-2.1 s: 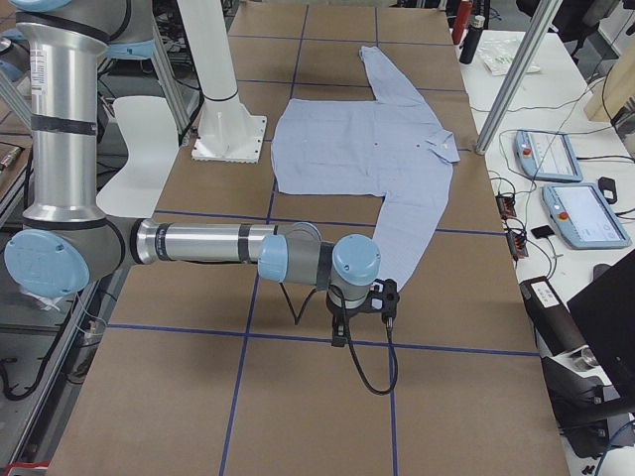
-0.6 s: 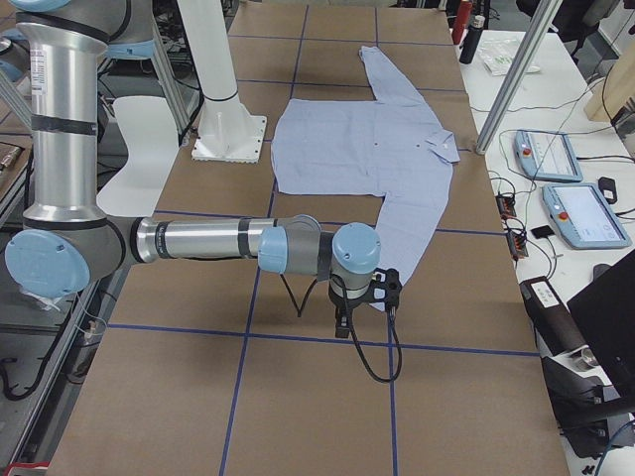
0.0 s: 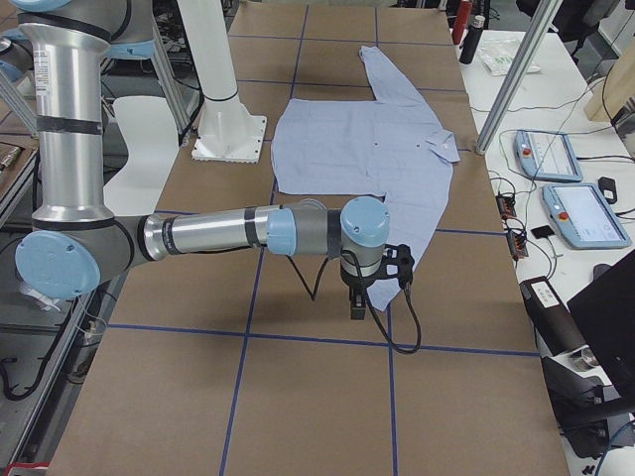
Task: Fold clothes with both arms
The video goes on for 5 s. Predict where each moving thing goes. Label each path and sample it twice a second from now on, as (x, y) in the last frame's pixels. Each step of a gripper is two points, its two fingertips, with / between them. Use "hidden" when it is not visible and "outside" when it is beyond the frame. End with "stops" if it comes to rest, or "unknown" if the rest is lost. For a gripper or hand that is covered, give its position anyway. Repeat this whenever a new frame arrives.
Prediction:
robot's right gripper: (359, 271)/(360, 306) (362, 282)/(367, 316) (366, 277)/(370, 308) (366, 274)/(371, 302) (366, 272)/(369, 300) (362, 276)/(364, 304) (361, 275)/(363, 301) (361, 277)/(362, 300) (360, 280)/(361, 300) (360, 283)/(360, 296) (362, 279)/(363, 287)

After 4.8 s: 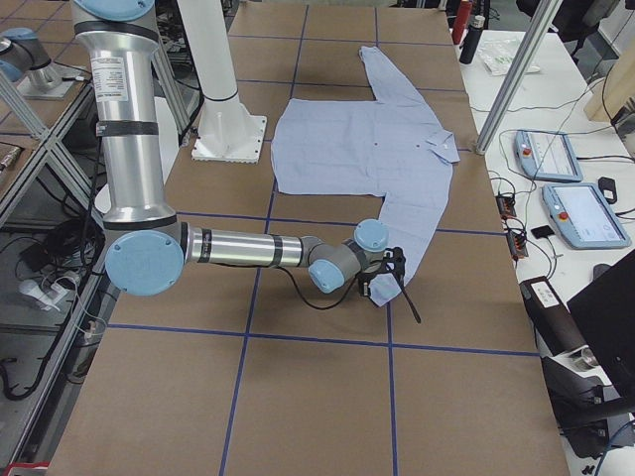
light blue shirt: (371, 161) (370, 158) (370, 156) (369, 154) (368, 148) (366, 144) stops
robot's right gripper: (361, 281)/(362, 289) (365, 276)/(365, 278) (372, 248)/(372, 249) (392, 191)/(393, 193) (403, 138)/(404, 140) (410, 108)/(410, 109) (406, 100)/(406, 101) (400, 106)/(401, 107) (397, 115)/(398, 116) (389, 115)/(389, 116) (380, 111)/(384, 116)

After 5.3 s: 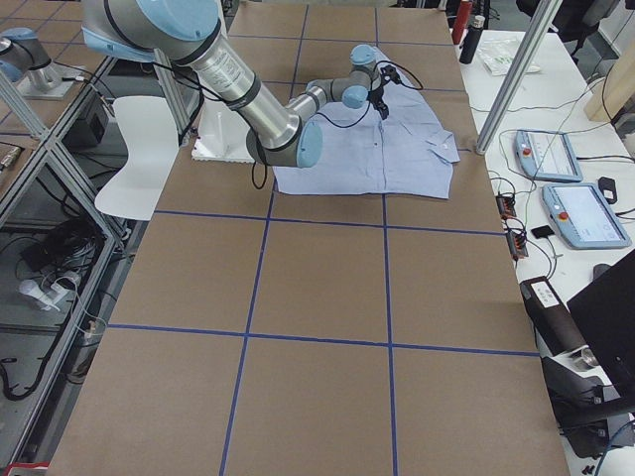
robot's left gripper: outside outside outside/(371, 8) (367, 25)/(370, 33) (363, 38)/(366, 46) (361, 42)/(364, 49) (360, 46)/(363, 53) (361, 49)/(363, 53) stops

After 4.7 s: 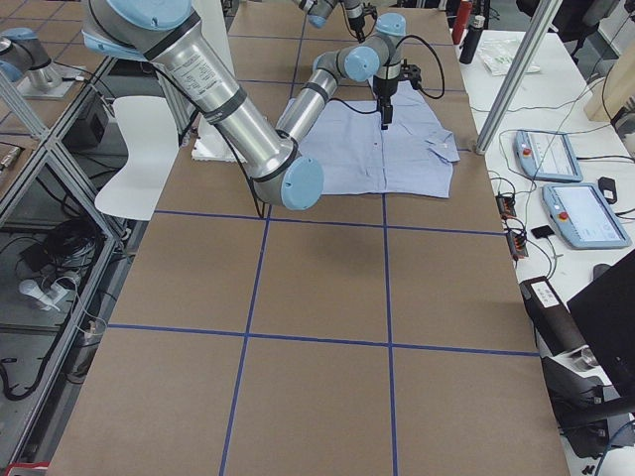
robot's left gripper: (363, 51)/(363, 51) (365, 50)/(365, 51) (372, 48)/(372, 48) (389, 46)/(389, 46) (396, 60)/(396, 60) (401, 77)/(401, 77) (400, 84)/(400, 84) (390, 93)/(390, 93) (384, 100)/(384, 100) (371, 115)/(371, 115) (359, 129)/(359, 129)
robot's right gripper: (379, 112)/(384, 129) (380, 113)/(384, 131) (382, 116)/(387, 133) (384, 118)/(388, 136) (384, 124)/(387, 143) (385, 136)/(385, 156) (388, 141)/(387, 162) (387, 144)/(387, 164) (386, 148)/(385, 168) stops

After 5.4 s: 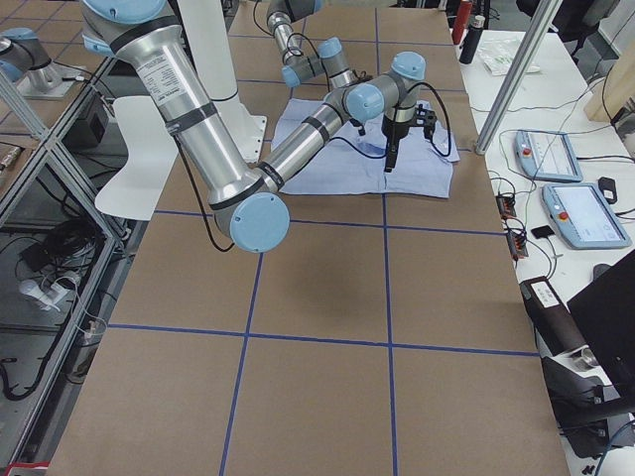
robot's left gripper: (363, 135)/(363, 135) (363, 138)/(363, 138) (364, 137)/(362, 140) (369, 129)/(365, 134) (396, 117)/(394, 123) (423, 110)/(423, 111) (433, 105)/(433, 105) (433, 105)/(433, 105) (429, 102)/(429, 102) (426, 102)/(426, 102) (430, 99)/(430, 99)

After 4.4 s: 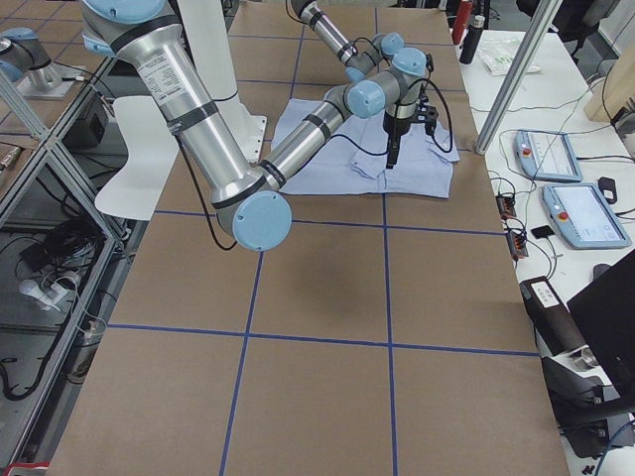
robot's left gripper: (426, 102)/(426, 102) (429, 100)/(429, 100) (430, 101)/(430, 101) (425, 106)/(425, 106) (421, 107)/(421, 107) (421, 106)/(421, 106) (427, 99)/(427, 99) (422, 88)/(421, 92) (400, 72)/(398, 81) (374, 58)/(374, 65) (350, 53)/(350, 58)
robot's right gripper: (390, 147)/(389, 168) (390, 147)/(389, 168) (391, 147)/(390, 168) (391, 147)/(390, 168) (391, 147)/(390, 168) (391, 147)/(390, 168) (391, 147)/(390, 168) (389, 144)/(389, 166) (378, 143)/(377, 165) (355, 150)/(354, 173) (327, 161)/(326, 185)

